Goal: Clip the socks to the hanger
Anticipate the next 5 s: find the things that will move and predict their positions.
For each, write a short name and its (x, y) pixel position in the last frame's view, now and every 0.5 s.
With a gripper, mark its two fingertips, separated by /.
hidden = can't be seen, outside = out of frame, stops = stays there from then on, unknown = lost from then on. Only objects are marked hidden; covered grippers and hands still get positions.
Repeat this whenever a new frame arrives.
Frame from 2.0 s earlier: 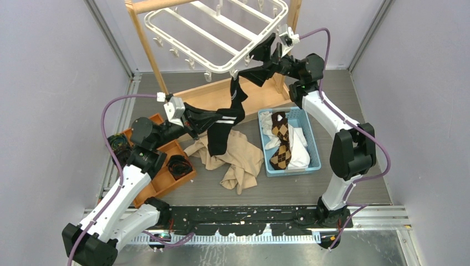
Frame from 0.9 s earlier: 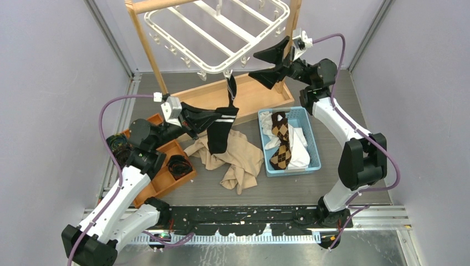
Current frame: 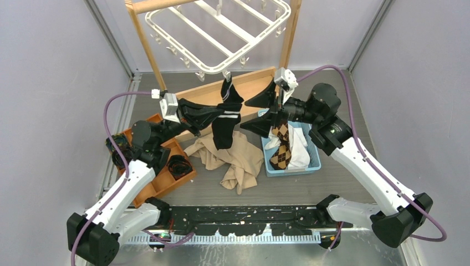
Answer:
black sock with white stripes: (225, 125) (220, 135) (215, 142) (212, 143) (212, 142) (229, 134) (246, 127) (245, 118) (245, 118) (245, 116) (240, 109)
robot's left gripper: (223, 107)/(223, 108) (219, 113)/(220, 114) (211, 126)/(212, 127) (207, 129)/(207, 130) (210, 126)/(211, 127) (221, 119)/(221, 120) (252, 115)/(252, 116) (248, 102)/(249, 103) (243, 100)/(244, 100) (240, 96)/(241, 97) (232, 89)/(233, 90)
robot's right gripper: (241, 123)/(245, 102) (235, 124)/(241, 104) (235, 118)/(242, 97) (222, 119)/(230, 96) (247, 94)/(264, 77) (256, 97)/(270, 86) (263, 92)/(280, 83) (261, 105)/(277, 91) (251, 109)/(263, 93) (245, 103)/(253, 89) (238, 93)/(244, 76)

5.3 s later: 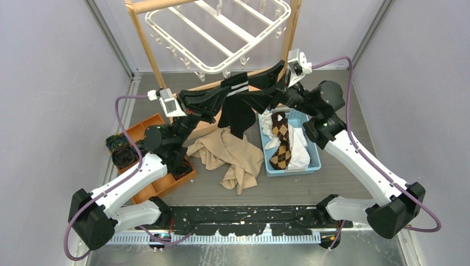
black sock with white stripes: (236, 105) (236, 102) (236, 104) (244, 104) (272, 101) (273, 106) (273, 109) (268, 109) (264, 108) (263, 106) (262, 104)
black sock with white stripes: hidden hidden hidden hidden (230, 99) (229, 100) (224, 101) (204, 96) (185, 92) stops
robot's left gripper: (228, 84)/(229, 85) (227, 83)/(227, 83) (227, 83)/(227, 83) (216, 80)/(230, 95) (215, 97)/(233, 113) (225, 99)/(230, 102) (211, 92)/(211, 92) (188, 90)/(188, 90) (180, 88)/(181, 88) (175, 89)/(182, 90) (177, 92)/(195, 101)
robot's right gripper: (237, 93)/(242, 79) (236, 90)/(240, 77) (235, 85)/(236, 83) (245, 85)/(245, 85) (271, 85)/(271, 85) (272, 91)/(272, 90) (271, 92)/(271, 92) (268, 93)/(268, 93) (261, 91)/(261, 91) (258, 85)/(258, 85) (257, 83)/(257, 83)

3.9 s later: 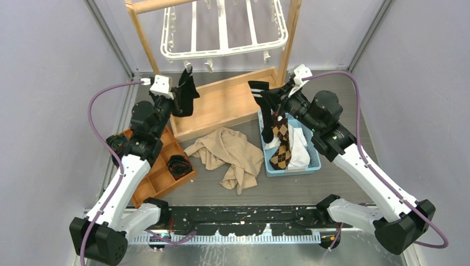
black sock with white stripes: (264, 108) (263, 106) (262, 104) (261, 102) (261, 100) (262, 99) (264, 100) (266, 101) (262, 105) (256, 111) (241, 118)
robot's left gripper: (180, 87)/(180, 87) (176, 89)/(182, 90) (172, 92)/(191, 100) (201, 87)/(213, 98) (201, 74)/(211, 84) (200, 63)/(209, 72) (199, 61)/(208, 70) (200, 60)/(208, 67) (196, 70)/(206, 78) (202, 88)/(211, 100) (218, 96)/(224, 109)
robot's right gripper: (262, 91)/(262, 91) (258, 86)/(258, 86) (257, 83)/(257, 83) (257, 83)/(258, 83) (258, 83)/(258, 83) (261, 81)/(261, 81) (263, 81)/(263, 81) (264, 83)/(265, 83) (261, 89)/(261, 89) (254, 95)/(254, 95) (237, 104)/(237, 104)

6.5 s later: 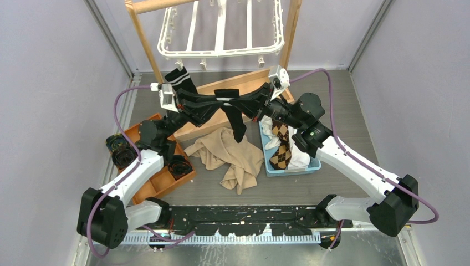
black sock with white stripes: (233, 113) (231, 114) (229, 116) (223, 124) (215, 134) (214, 138) (214, 132) (214, 125) (212, 116) stops
black sock with white stripes: (186, 90) (187, 90) (189, 91) (189, 92) (190, 93) (194, 94) (202, 97) stops
robot's left gripper: (220, 96)/(222, 101) (223, 98)/(223, 99) (222, 102)/(222, 102) (214, 117)/(215, 118) (212, 123)/(212, 124) (212, 124)/(212, 124) (212, 122)/(213, 122) (213, 109)/(213, 110) (210, 101)/(210, 101) stops
robot's right gripper: (230, 100)/(230, 99) (228, 99)/(229, 99) (226, 104)/(232, 92) (216, 99)/(226, 82) (204, 83)/(216, 66) (196, 76)/(209, 60) (198, 74)/(212, 59) (206, 72)/(219, 56) (210, 73)/(221, 56) (213, 71)/(223, 55) (215, 70)/(224, 55)

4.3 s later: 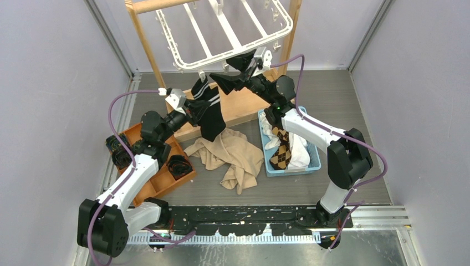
robot's right gripper: (211, 73)/(221, 57) (215, 70)/(224, 54) (214, 71)/(222, 56) (215, 70)/(222, 54) (215, 71)/(221, 56) (215, 71)/(221, 57) (216, 69)/(221, 58) (218, 65)/(219, 61) stops

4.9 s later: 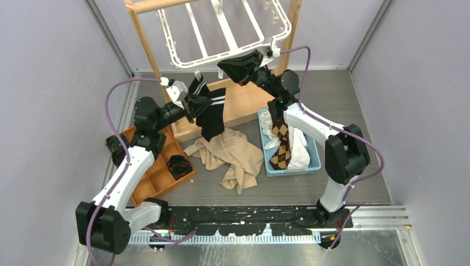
black sock with white stripes: (213, 115) (210, 112) (212, 112) (213, 113) (214, 113) (214, 113) (213, 111) (214, 112) (215, 116) (213, 113) (208, 104)
robot's left gripper: (212, 99)/(212, 100) (209, 97)/(209, 98) (212, 97)/(213, 97) (211, 97)/(211, 97) (214, 97)/(215, 97) (209, 94)/(210, 94) (208, 93)/(209, 94) (207, 94)/(208, 95) (204, 98)/(204, 98) (207, 97)/(207, 98) (204, 88)/(205, 88)
robot's right gripper: (218, 64)/(219, 61) (218, 64)/(219, 62) (215, 64)/(217, 62) (213, 64)/(215, 63) (212, 64)/(214, 63) (212, 64)/(214, 63) (212, 64)/(215, 63) (211, 64)/(214, 62) (211, 64)/(213, 62) (210, 63)/(212, 62) (207, 63)/(209, 61)

